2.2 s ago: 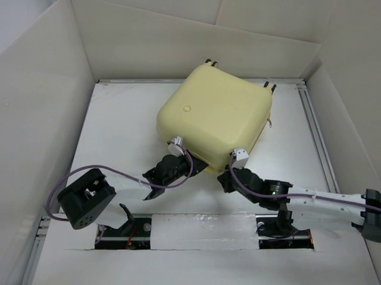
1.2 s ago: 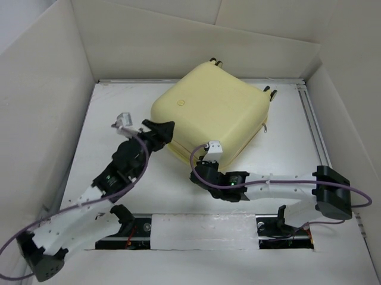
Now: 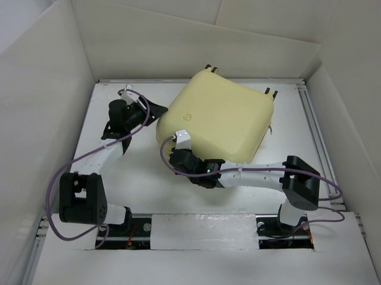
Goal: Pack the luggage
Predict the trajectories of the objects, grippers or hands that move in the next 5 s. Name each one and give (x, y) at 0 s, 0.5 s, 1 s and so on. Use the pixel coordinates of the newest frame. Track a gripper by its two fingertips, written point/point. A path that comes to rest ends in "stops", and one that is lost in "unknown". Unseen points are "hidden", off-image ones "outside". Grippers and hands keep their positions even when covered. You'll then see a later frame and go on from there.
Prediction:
pale yellow wheeled suitcase: (215, 122) (218, 128) (218, 130) (218, 130) (210, 125) (204, 117) (202, 109) (202, 109) (202, 109) (202, 109) (209, 109)
robot's left gripper: (164, 113)/(168, 109) (174, 130)/(176, 127) (169, 131)/(174, 126) (159, 117)/(165, 113) (157, 131)/(162, 127) (174, 144)/(180, 144) (160, 127)/(168, 123) (152, 141)/(154, 135) (156, 136)/(158, 132) (160, 140)/(161, 137) (194, 149)/(196, 148)
robot's right gripper: (173, 160)/(173, 160) (168, 165)/(168, 165) (175, 172)/(186, 164) (273, 136)/(273, 136) (261, 146)/(261, 146) (239, 72)/(256, 72) (220, 164)/(221, 164) (205, 167)/(212, 163) (199, 160)/(207, 156) (199, 156)/(199, 156) (221, 159)/(221, 159)

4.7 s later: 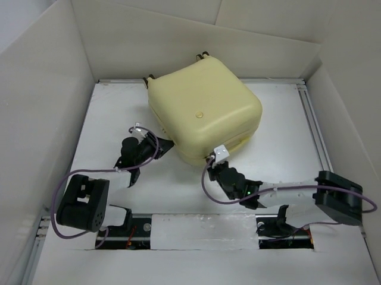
pale yellow wheeled suitcase: (204, 109) (212, 108) (216, 108) (216, 108) (216, 108) (214, 107) (214, 111) (216, 112) stops
robot's left gripper: (173, 144)/(174, 142) (218, 156)/(220, 155) (196, 141)/(201, 138) (153, 131)/(159, 117) (156, 119)/(161, 107) (163, 138)/(167, 132) (188, 149)/(193, 146) (204, 153)/(206, 151) (202, 154)/(206, 151) (149, 119)/(154, 107) (153, 101)/(154, 87)
robot's right gripper: (206, 158)/(206, 158) (227, 161)/(227, 161) (238, 167)/(242, 167) (242, 155)/(253, 153) (243, 153)/(248, 151) (237, 151)/(237, 151) (230, 162)/(230, 162) (220, 169)/(220, 169) (209, 163)/(209, 163) (207, 164)/(207, 164) (205, 165)/(205, 165)

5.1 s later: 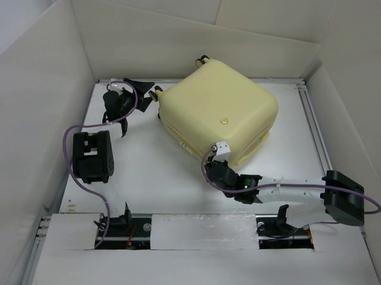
pale yellow wheeled suitcase: (217, 112) (219, 112) (221, 112) (226, 113) (222, 119) (231, 123) (232, 121) (238, 118) (244, 122) (248, 123) (242, 130)
robot's left gripper: (152, 97)/(154, 83) (162, 90)/(163, 82) (156, 105)/(156, 98) (185, 136)/(187, 131) (199, 156)/(205, 152) (221, 163)/(228, 161) (224, 160)/(230, 160) (229, 159)/(234, 158) (232, 156)/(235, 154) (231, 155)/(235, 153) (206, 142)/(210, 142)
robot's right gripper: (204, 165)/(204, 165) (205, 166)/(205, 166) (215, 164)/(215, 164) (225, 157)/(225, 157) (225, 170)/(225, 170) (243, 177)/(243, 177) (245, 176)/(245, 176) (242, 174)/(242, 174) (240, 176)/(240, 176) (223, 172)/(223, 172) (211, 193)/(220, 186)

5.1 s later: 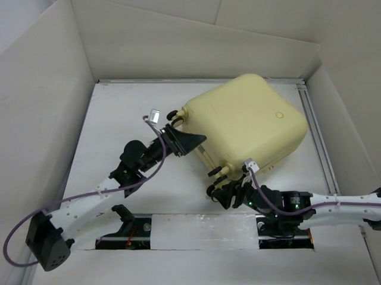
pale yellow wheeled suitcase: (241, 131) (241, 131) (241, 131) (241, 131) (243, 132) (231, 137) (225, 141) (213, 130) (195, 109) stops
robot's left gripper: (199, 136)/(205, 135) (144, 133)/(154, 121) (165, 123)/(173, 116) (175, 118)/(183, 111) (181, 117)/(185, 113) (167, 136)/(171, 132) (160, 147)/(165, 144) (153, 142)/(159, 137) (162, 146)/(166, 143) stops
robot's right gripper: (212, 193)/(222, 187) (224, 185)/(238, 180) (259, 158)/(275, 159) (260, 144)/(281, 147) (252, 149)/(273, 151) (238, 145)/(259, 146) (291, 143)/(294, 144) (259, 141)/(259, 141) (237, 108)/(242, 108) (237, 152)/(237, 152) (232, 149)/(239, 147)

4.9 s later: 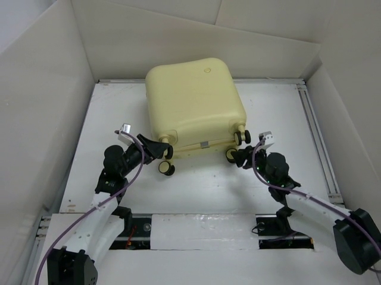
pale yellow wheeled suitcase: (195, 109) (195, 109) (195, 109) (196, 109) (202, 110) (202, 109) (207, 115) (211, 113) stops
robot's left gripper: (163, 146)/(168, 143) (163, 146)/(168, 143) (163, 147)/(168, 144) (165, 146)/(169, 143) (169, 146)/(173, 143) (169, 145)/(172, 142) (199, 163)/(204, 163) (210, 163)/(214, 160) (198, 156)/(205, 155) (165, 141)/(169, 142) (183, 171)/(189, 172)
robot's right gripper: (231, 152)/(238, 150) (234, 145)/(242, 143) (234, 143)/(236, 143) (224, 150)/(224, 150) (182, 160)/(182, 160) (159, 156)/(159, 156) (195, 174)/(195, 174) (191, 174)/(191, 174) (172, 187)/(178, 184) (192, 194)/(207, 188) (201, 178)/(219, 173)

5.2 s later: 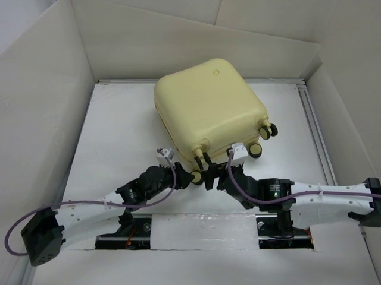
robot's left gripper: (186, 173)/(193, 175) (185, 161)/(196, 162) (191, 161)/(199, 162) (196, 163)/(199, 164) (193, 166)/(194, 166) (186, 165)/(187, 165) (175, 161)/(176, 161) (186, 171)/(196, 174) (183, 160)/(195, 161) (191, 161)/(193, 162) (176, 155)/(178, 155)
robot's right gripper: (202, 171)/(221, 165) (197, 171)/(214, 163) (195, 172)/(211, 163) (195, 173)/(210, 165) (198, 172)/(216, 164) (190, 159)/(211, 151) (195, 155)/(205, 151) stops

